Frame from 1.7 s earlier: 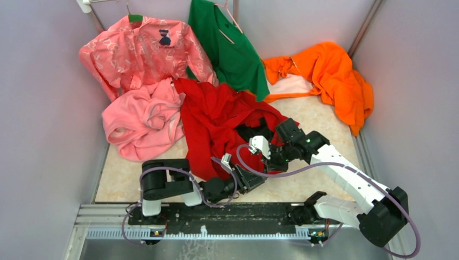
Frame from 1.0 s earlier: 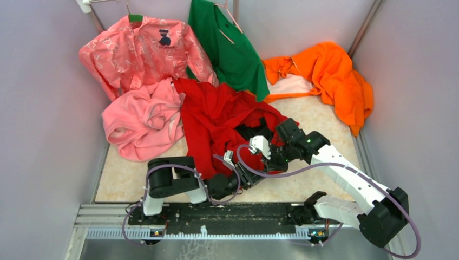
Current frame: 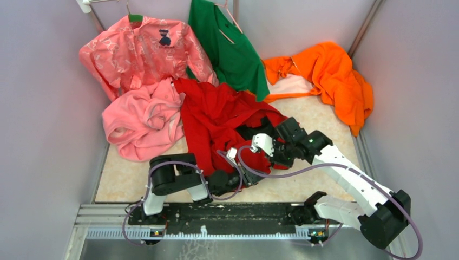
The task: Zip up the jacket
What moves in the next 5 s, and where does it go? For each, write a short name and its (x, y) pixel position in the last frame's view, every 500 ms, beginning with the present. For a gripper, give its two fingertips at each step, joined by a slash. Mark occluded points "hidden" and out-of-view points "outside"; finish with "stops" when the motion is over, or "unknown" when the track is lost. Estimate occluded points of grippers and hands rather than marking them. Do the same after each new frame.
robot's left gripper: (267, 173)/(267, 173) (266, 175)/(270, 174) (259, 172)/(263, 176) (251, 160)/(261, 179) (260, 158)/(267, 173) (266, 165)/(266, 165) (266, 166)/(266, 166) (266, 167)/(266, 167) (266, 166)/(266, 166) (262, 166)/(262, 166) (262, 167)/(262, 167)
robot's right gripper: (276, 162)/(276, 162) (272, 163)/(272, 163) (272, 164)/(272, 164) (271, 165)/(271, 165) (271, 164)/(271, 164) (271, 163)/(271, 163) (272, 162)/(272, 162) (271, 163)/(271, 162) (270, 164)/(271, 159) (268, 170)/(268, 163) (265, 168)/(265, 166)

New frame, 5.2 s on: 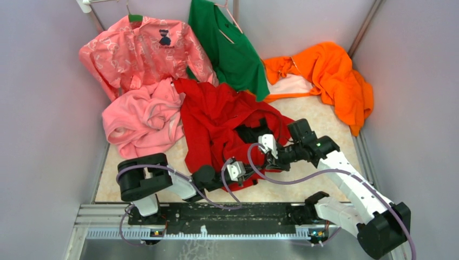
robot's left gripper: (262, 167)/(262, 167) (264, 166)/(264, 166) (264, 163)/(264, 163) (263, 169)/(263, 169) (256, 176)/(256, 176) (244, 171)/(245, 183) (233, 171)/(242, 186) (243, 185)/(249, 186) (253, 184)/(257, 182) (253, 177)/(255, 176) (257, 176)/(257, 176)
robot's right gripper: (265, 167)/(265, 167) (269, 164)/(269, 164) (272, 162)/(272, 162) (273, 168)/(273, 168) (276, 172)/(276, 172) (275, 170)/(275, 170) (268, 176)/(268, 176) (260, 175)/(260, 175) stops

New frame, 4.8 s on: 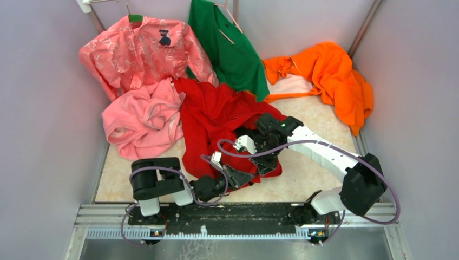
robot's left gripper: (254, 174)/(254, 174) (260, 177)/(260, 177) (260, 176)/(260, 176) (257, 180)/(259, 180) (250, 174)/(252, 180) (249, 169)/(252, 182) (259, 167)/(261, 175) (261, 170)/(261, 170) stops
robot's right gripper: (261, 174)/(261, 174) (263, 175)/(263, 175) (263, 176)/(263, 176) (265, 174)/(265, 174) (265, 174)/(265, 174) (265, 174)/(265, 174) (265, 174)/(265, 174) (266, 173)/(266, 173) (268, 171)/(270, 161) (277, 151)/(282, 145) (277, 147)/(284, 146)

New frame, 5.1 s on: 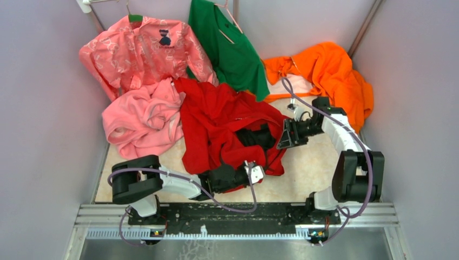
robot's right gripper: (277, 147)/(284, 147) (285, 141)/(293, 139) (279, 145)/(279, 145) (279, 140)/(279, 140) (277, 140)/(280, 141) (277, 151)/(280, 138) (259, 164)/(261, 154) (259, 165)/(261, 155) (264, 169)/(262, 158) (264, 169)/(263, 161) (263, 169)/(262, 165)

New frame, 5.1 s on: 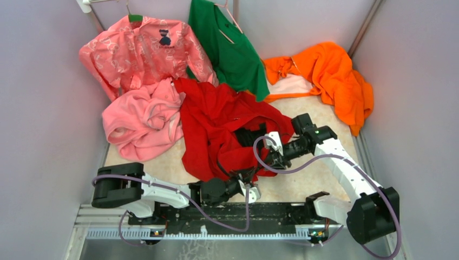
robot's left gripper: (256, 168)/(256, 168) (257, 168)/(257, 168) (256, 168)/(256, 168) (257, 168)/(257, 168) (258, 167)/(258, 167) (258, 167)/(258, 167) (258, 168)/(258, 168) (242, 161)/(255, 177) (245, 183)/(251, 187) (265, 181)/(266, 175) (263, 175)/(263, 168)
robot's right gripper: (263, 169)/(262, 165) (263, 170)/(262, 167) (263, 172)/(262, 168) (263, 173)/(262, 168) (261, 170)/(261, 170) (261, 172)/(261, 170) (263, 172)/(263, 172) (267, 173)/(267, 173) stops

